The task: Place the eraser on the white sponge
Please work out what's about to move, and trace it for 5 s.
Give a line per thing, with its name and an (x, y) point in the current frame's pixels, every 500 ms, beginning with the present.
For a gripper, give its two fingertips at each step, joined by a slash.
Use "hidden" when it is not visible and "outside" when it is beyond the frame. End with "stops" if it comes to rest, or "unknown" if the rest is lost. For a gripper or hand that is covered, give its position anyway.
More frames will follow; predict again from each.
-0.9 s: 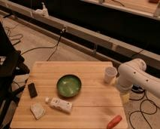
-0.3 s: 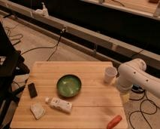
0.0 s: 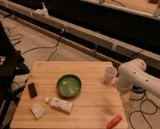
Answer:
robot's right gripper: (122, 105)/(111, 88) (122, 105)/(111, 88) (121, 103)/(110, 86) (110, 97)/(98, 81) (89, 92)/(75, 79) (81, 94)/(66, 82) (82, 90)/(67, 79) (63, 82)/(46, 75) (50, 81)/(31, 77) (54, 86)/(36, 83) (50, 87)/(32, 86)

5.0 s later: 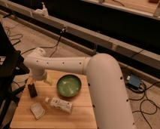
black rectangular eraser: (32, 90) (32, 90) (32, 90) (32, 91) (32, 92) (32, 93) (31, 91) (31, 89) (30, 94) (28, 102) (28, 110)
robot's right gripper: (50, 87)/(32, 86) (42, 86)/(24, 83) (41, 87)/(23, 84) (40, 92)/(23, 88) (37, 95)/(22, 94) (32, 95)/(27, 95) (32, 91)/(31, 91) (32, 90)/(31, 89) (32, 94)/(31, 93) (29, 102)/(28, 102) (32, 112)/(25, 109)

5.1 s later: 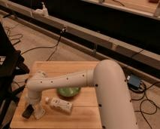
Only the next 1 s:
black rectangular eraser: (28, 111) (32, 113) (34, 112)
robot's right gripper: (34, 114)/(24, 110) (41, 116)/(24, 109) (43, 114)/(27, 107)

